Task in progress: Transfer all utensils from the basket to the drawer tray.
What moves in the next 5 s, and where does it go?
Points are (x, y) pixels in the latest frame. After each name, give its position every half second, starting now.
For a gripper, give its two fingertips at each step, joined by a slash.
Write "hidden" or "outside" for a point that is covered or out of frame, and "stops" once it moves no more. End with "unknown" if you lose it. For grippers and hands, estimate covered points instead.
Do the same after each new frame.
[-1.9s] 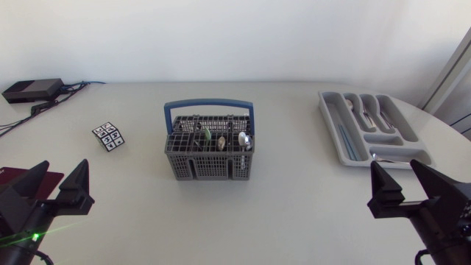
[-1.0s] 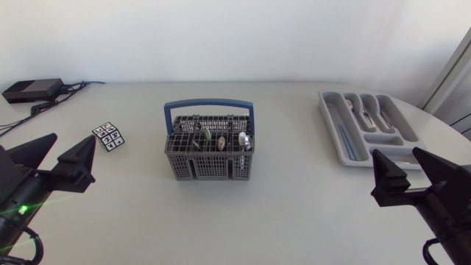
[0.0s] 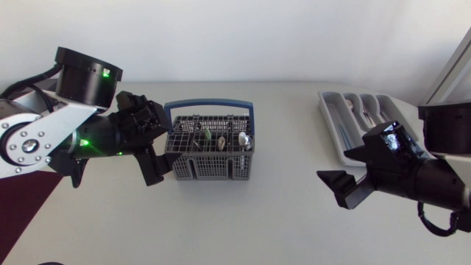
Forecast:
shiny metal spoon: (198, 152) (198, 152) hidden hidden (195, 138) (199, 120) (233, 115) (273, 141) (285, 150) (282, 151) (286, 152)
robot's left gripper: (168, 119)/(181, 155) (193, 121)/(189, 154) (201, 133)/(195, 150) (202, 131)/(196, 149) (195, 113)/(188, 132) (182, 93)/(175, 116) (212, 89)/(213, 90) (260, 115)/(260, 116) (265, 132)/(265, 133) (262, 130)/(263, 131) (250, 79)/(251, 80)
robot's right gripper: (316, 176)/(345, 155) (305, 177)/(331, 154) (304, 175)/(330, 152) (304, 178)/(330, 154) (306, 180)/(332, 154) (308, 182)/(335, 154) (303, 183)/(332, 151) (270, 169)/(296, 138) (267, 150)/(279, 136) (272, 143)/(273, 142) (268, 154)/(268, 154)

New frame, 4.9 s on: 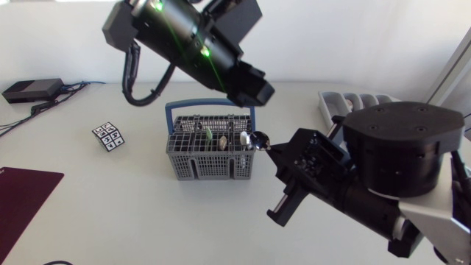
shiny metal spoon: (278, 153) (319, 148) (358, 147) (390, 148) (396, 153) (395, 156) (394, 158) hidden hidden hidden hidden
shiny metal spoon: (248, 149) (248, 149) (248, 149) (248, 149) (248, 149) (248, 149) hidden (248, 149) (248, 149) (248, 149) (249, 138)
robot's left gripper: (259, 98)/(259, 98) (227, 62)/(228, 63) (207, 76)/(229, 91) (202, 97)/(223, 114) (203, 109)/(223, 126) (207, 116)/(227, 135) (232, 135)/(253, 149) (244, 139)/(259, 146) (251, 140)/(258, 143) (255, 143)/(256, 143) (252, 122)/(253, 122)
robot's right gripper: (268, 151)/(268, 150) (306, 150)/(307, 149) (351, 154)/(351, 154) (381, 151)/(381, 151) (388, 155)/(388, 155) (390, 161)/(391, 153) (361, 153)/(366, 139) (328, 151)/(336, 135) (319, 164)/(327, 148) (320, 169)/(327, 152) (316, 170)/(324, 152)

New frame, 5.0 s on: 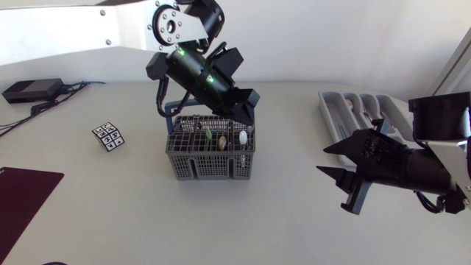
shiny metal spoon: (249, 138) (249, 115) (264, 132) (278, 150) (279, 154) (303, 152) (362, 145) (395, 148) (401, 155) (394, 158) (394, 158)
robot's left gripper: (252, 122)/(253, 122) (251, 95)/(252, 95) (277, 132)/(277, 132) (280, 143)/(280, 144) (280, 145)/(280, 146) (258, 106)/(273, 116) (234, 116)/(251, 125) (233, 122)/(250, 131) (231, 125)/(248, 134) (233, 133)/(249, 142) (240, 133)/(249, 138)
robot's right gripper: (316, 170)/(324, 152) (307, 162)/(315, 143) (278, 161)/(286, 139) (271, 166)/(276, 149) (275, 164)/(275, 162) (291, 164)/(291, 164) (356, 151)/(356, 151) (394, 155)/(394, 155) (398, 157)/(398, 157) (393, 164)/(406, 142) (373, 165)/(390, 137)

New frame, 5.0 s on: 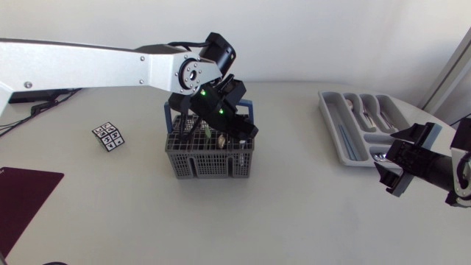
white spoon: (242, 147) (244, 136) (245, 124) (248, 117) (263, 147) (270, 167) (297, 162) (331, 154) (374, 149) (399, 149) (397, 157)
robot's left gripper: (240, 133)/(249, 138) (247, 134)/(247, 135) (252, 113)/(252, 113) (249, 98)/(249, 98) (267, 141)/(267, 141) (272, 153)/(273, 153) (265, 135)/(275, 147) (214, 80)/(230, 90) (193, 99)/(207, 120) (189, 111)/(200, 140) (194, 121)/(200, 156)
robot's right gripper: (373, 165)/(390, 137) (362, 169)/(379, 140) (342, 170)/(359, 138) (302, 163)/(319, 126) (265, 179)/(274, 143) (262, 175)/(263, 168) (266, 180)/(266, 180) (331, 154)/(331, 153) (388, 145)/(388, 144) (396, 153)/(396, 152) (397, 159)/(412, 138)

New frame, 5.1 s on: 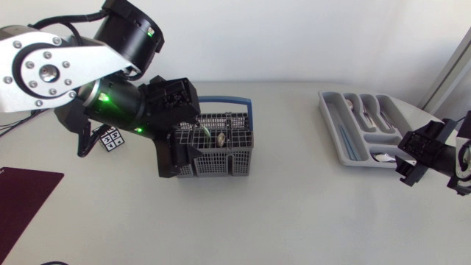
robot's left gripper: (195, 121)/(201, 156) (193, 125)/(196, 160) (183, 129)/(186, 162) (184, 128)/(189, 161) (187, 128)/(192, 159) (185, 127)/(190, 158) (186, 129)/(190, 160) (186, 131)/(190, 162) (186, 131)/(190, 162) (185, 136)/(189, 167) (186, 137)/(190, 168)
robot's right gripper: (394, 159)/(411, 136) (331, 168)/(350, 144) (264, 149)/(286, 131) (229, 142)/(250, 133) (217, 142)/(229, 140) (216, 143)/(223, 141) (222, 137)/(229, 135) (220, 140)/(227, 138) (216, 141)/(222, 140) (216, 141)/(217, 141) (213, 140)/(214, 140)

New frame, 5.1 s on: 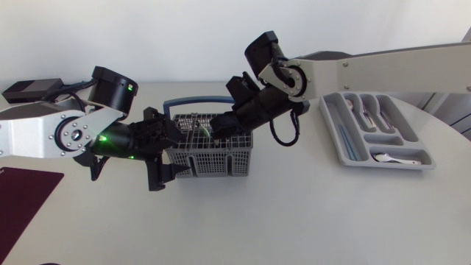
small bronze-tinted spoon: (219, 144) (220, 135) (266, 127) (312, 119) (340, 129) (364, 144) (389, 158) hidden hidden hidden hidden
robot's left gripper: (186, 137)/(190, 168) (186, 136)/(190, 168) (188, 139)/(192, 171) (197, 135)/(198, 168) (206, 122)/(207, 156) (207, 117)/(207, 151) (212, 119)/(211, 152) (206, 116)/(201, 147) (210, 115)/(202, 141) (211, 114)/(202, 138) (209, 114)/(200, 137)
robot's right gripper: (213, 138)/(213, 138) (217, 123)/(217, 123) (225, 102)/(225, 102) (303, 94)/(303, 94) (381, 132)/(381, 132) (398, 151)/(398, 151) (382, 158)/(404, 153) (361, 148)/(392, 141) (314, 155)/(338, 138) (278, 179)/(293, 153) (271, 182)/(285, 155)

